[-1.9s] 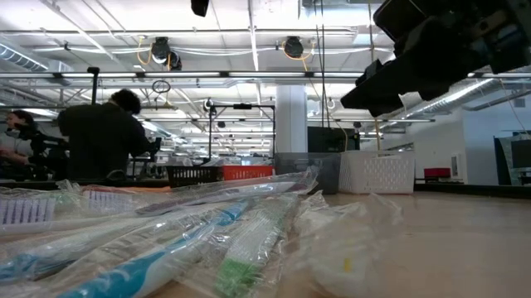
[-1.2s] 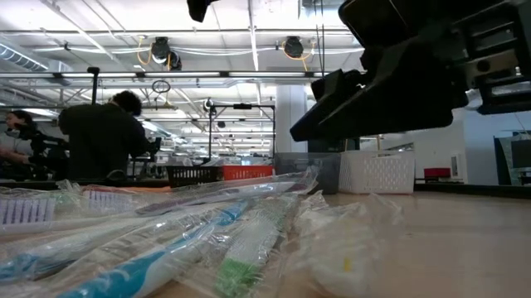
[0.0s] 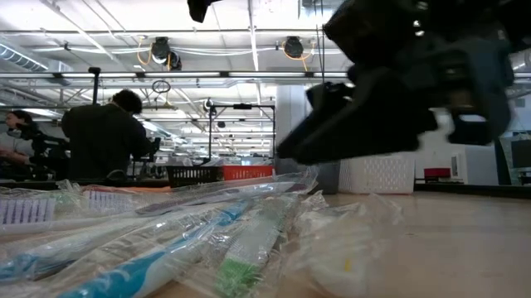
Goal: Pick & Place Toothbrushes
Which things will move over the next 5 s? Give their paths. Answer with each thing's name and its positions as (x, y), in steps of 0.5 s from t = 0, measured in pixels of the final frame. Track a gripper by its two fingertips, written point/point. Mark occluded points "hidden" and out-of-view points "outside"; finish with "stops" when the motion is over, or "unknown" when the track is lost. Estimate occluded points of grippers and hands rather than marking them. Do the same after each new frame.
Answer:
wrapped purple toothbrush: (158, 201) (158, 201) (158, 201) (148, 185) (166, 147) (236, 82) (275, 23) hidden hidden hidden hidden
robot's right gripper: (297, 156)/(282, 152) (265, 167)/(253, 160) (287, 195)/(272, 185) (281, 191)/(279, 190) (280, 153)/(279, 153) (295, 94)/(295, 94) (319, 52)/(319, 53) (320, 9)/(320, 10) outside outside outside

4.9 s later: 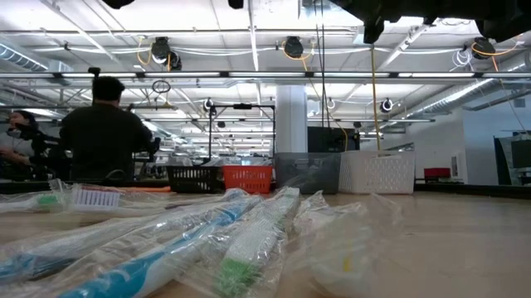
wrapped purple toothbrush: hidden hidden hidden hidden (231, 70) (207, 114) (202, 135) (198, 153) (200, 158) (203, 163) (204, 166)
robot's left gripper: outside outside outside outside (237, 59)/(238, 59) (215, 95)/(215, 95) (209, 122)/(209, 122) (206, 140)/(206, 140) (206, 151)/(206, 151) (201, 152)/(210, 150) (201, 151)/(212, 148)
robot's right gripper: outside outside (320, 7)/(320, 15) (321, 24)/(320, 38) (323, 35)/(322, 48) (324, 38)/(322, 50) (324, 39)/(323, 51) (319, 51)/(318, 61) (318, 51)/(317, 61) (318, 51)/(317, 61) (319, 55)/(318, 65)

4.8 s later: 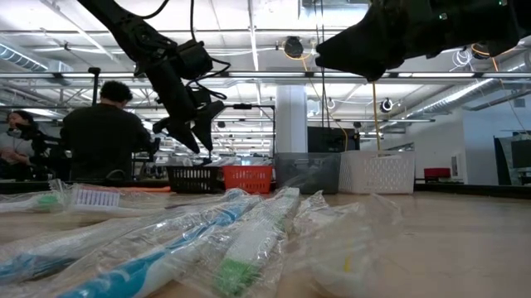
wrapped purple toothbrush: (173, 204) (173, 204) (173, 204) (173, 204) (179, 189) (195, 153) (211, 117) (254, 84) (281, 62) (287, 51) (291, 46)
robot's left gripper: (199, 152)/(211, 150) (198, 150)/(208, 143) (191, 139)/(198, 127) (148, 159)/(148, 142) (112, 221)/(109, 215) (107, 226)/(107, 225) (137, 154)/(137, 154) (230, 86)/(230, 86) (254, 62)/(254, 62) (269, 45)/(269, 45) (269, 45)/(270, 43)
robot's right gripper: (318, 52)/(318, 62) (319, 58)/(319, 67) (319, 58)/(319, 67) (319, 57)/(319, 67) (319, 54)/(318, 64) (319, 54)/(318, 64) (321, 48)/(318, 60) (326, 48)/(319, 55) (325, 72)/(321, 69) (327, 79)/(323, 75) (326, 79)/(326, 79)

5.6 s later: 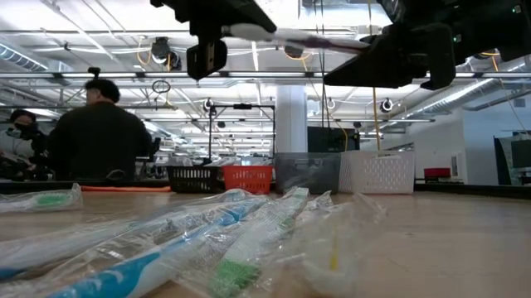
wrapped purple toothbrush: (297, 39) (295, 49) (295, 57) (295, 59) (291, 64) (288, 67) (289, 63) (289, 61) (285, 57) (289, 13) hidden
robot's left gripper: (273, 36)/(273, 34) (265, 59)/(265, 58) (265, 56)/(265, 55) (267, 58)/(268, 57) (263, 66)/(263, 64) (265, 64)/(265, 62) (269, 66)/(270, 65) (280, 54)/(283, 35) (243, 47)/(245, 29) (233, 36)/(233, 18) outside
robot's right gripper: (325, 81)/(325, 81) (325, 79)/(325, 79) (328, 81)/(323, 79) (327, 81)/(327, 81) (327, 78)/(325, 77) (329, 83)/(326, 81) (331, 78)/(330, 78) (328, 86)/(328, 86) (322, 79)/(322, 79) (310, 43)/(310, 43) (308, 6)/(308, 7)

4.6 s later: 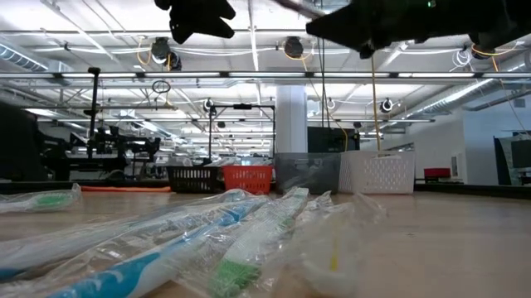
wrapped purple toothbrush: (290, 3) hidden hidden hidden hidden (226, 68) (213, 92) (197, 125) (191, 145) (191, 156) (203, 162)
robot's left gripper: (234, 35)/(234, 18) outside outside outside outside (246, 19)/(246, 19) (212, 84)/(212, 84) (199, 103)/(199, 103) (195, 130)/(195, 130) (193, 147)/(196, 147) (196, 144)/(205, 143)
robot's right gripper: (309, 31)/(309, 32) (309, 3)/(309, 4) outside outside/(309, 1) (305, 14)/(307, 23) (304, 59)/(307, 66) (306, 60)/(308, 69) (306, 59)/(308, 68) (306, 59)/(308, 68) (306, 60)/(308, 69) (308, 67)/(310, 74)

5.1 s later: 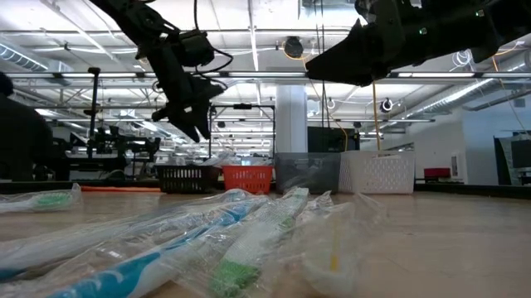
wrapped green toothbrush: (21, 202) (21, 202) (21, 202) (21, 202) (21, 202) (21, 202) (31, 189) (77, 119) (175, 72) (250, 44) (281, 39)
robot's left gripper: (199, 142)/(208, 140) (192, 125)/(199, 118) (135, 109)/(140, 98) (11, 131)/(13, 123) outside outside outside (88, 124)/(88, 123) (207, 63)/(207, 62) (266, 27)/(266, 26) (283, 22)/(284, 21)
robot's right gripper: (308, 68)/(310, 75) (309, 71)/(311, 78) (309, 73)/(311, 80) (307, 65)/(309, 73) (305, 52)/(307, 62) (305, 53)/(307, 63) (305, 53)/(307, 63) (305, 56)/(308, 65) (305, 51)/(306, 61) (305, 19)/(303, 35) outside/(304, 10)

